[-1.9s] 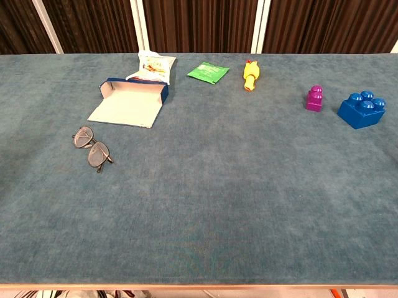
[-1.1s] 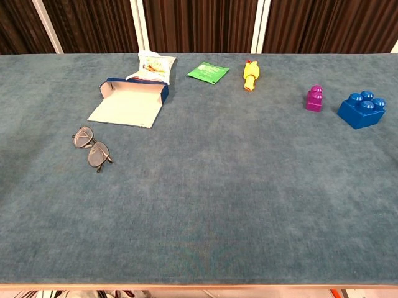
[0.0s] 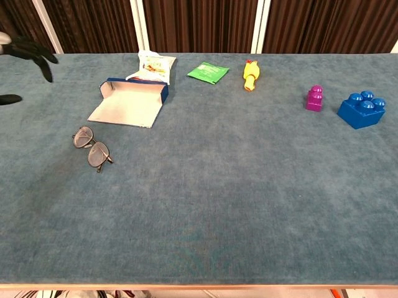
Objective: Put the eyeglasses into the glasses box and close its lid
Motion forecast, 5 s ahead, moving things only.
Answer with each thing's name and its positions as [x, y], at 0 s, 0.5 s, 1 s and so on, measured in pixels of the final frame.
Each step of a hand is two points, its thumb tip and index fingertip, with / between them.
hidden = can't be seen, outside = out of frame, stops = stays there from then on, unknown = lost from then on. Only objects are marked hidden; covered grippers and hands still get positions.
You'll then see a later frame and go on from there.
thin-framed eyeglasses: [92, 147] [92, 147] [92, 147] [92, 147] [93, 145] [96, 135] [98, 120] [103, 81] [124, 86] [128, 92] [131, 96]
five-fingered robot hand: [21, 98]/[50, 81] [62, 123]/[83, 110] [81, 139]/[98, 127] [89, 145]/[102, 136] [92, 141]/[100, 136] [92, 131]/[98, 127] [92, 115]/[96, 112] [98, 77]/[102, 75] [121, 83]/[125, 80] [125, 91]/[129, 86] [128, 94]/[131, 91]

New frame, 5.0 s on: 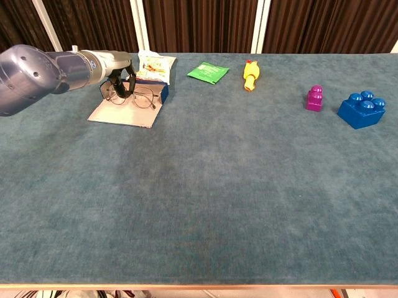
thin-framed eyeglasses: [131, 96] [129, 94] [130, 98] [131, 98] [131, 98] [131, 98] [131, 98] [131, 98] [134, 97] [138, 93] [138, 92]
five-fingered robot hand: [128, 94]/[131, 91] [125, 93]/[129, 89] [127, 97]/[132, 93] [127, 81]/[138, 58] [104, 97]/[119, 75] [103, 110]/[116, 85] [116, 119]/[128, 94] [121, 119]/[132, 96] [124, 118]/[136, 94] [129, 109]/[139, 87] [130, 107]/[139, 87]

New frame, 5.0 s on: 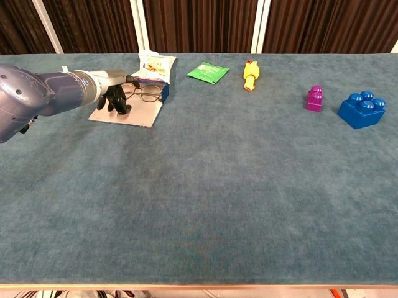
blue glasses box: [129, 102] [129, 102] [129, 102] [129, 102] [130, 102] [132, 99] [135, 92] [135, 89] [134, 90] [133, 91] [128, 98]
five-fingered robot hand: [130, 107]/[139, 87] [129, 104]/[141, 80] [115, 122]/[133, 89] [113, 126]/[131, 91] [118, 127]/[137, 95] [122, 123]/[140, 96] [124, 110]/[138, 93] [128, 97]/[137, 85] [122, 102]/[127, 95] [119, 104]/[123, 97] [112, 109]/[116, 102]

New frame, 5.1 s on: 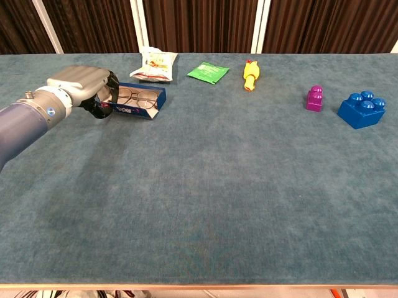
blue glasses box: [127, 99] [129, 97] [134, 93] [135, 92] [136, 97] stops
five-fingered robot hand: [110, 110]/[114, 104] [120, 92]/[124, 83] [124, 84]/[127, 75] [127, 83]/[130, 73] [128, 86]/[135, 74] [131, 87]/[142, 63] [131, 88]/[150, 60] [125, 98]/[148, 73] [129, 101]/[151, 80] [133, 102]/[152, 85] [134, 102]/[151, 86]

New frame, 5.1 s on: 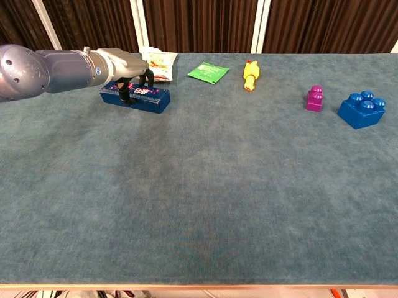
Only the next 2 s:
five-fingered robot hand: [134, 102]/[150, 86] [135, 106]/[152, 88] [124, 96]/[147, 65] [22, 86]/[50, 37] outside

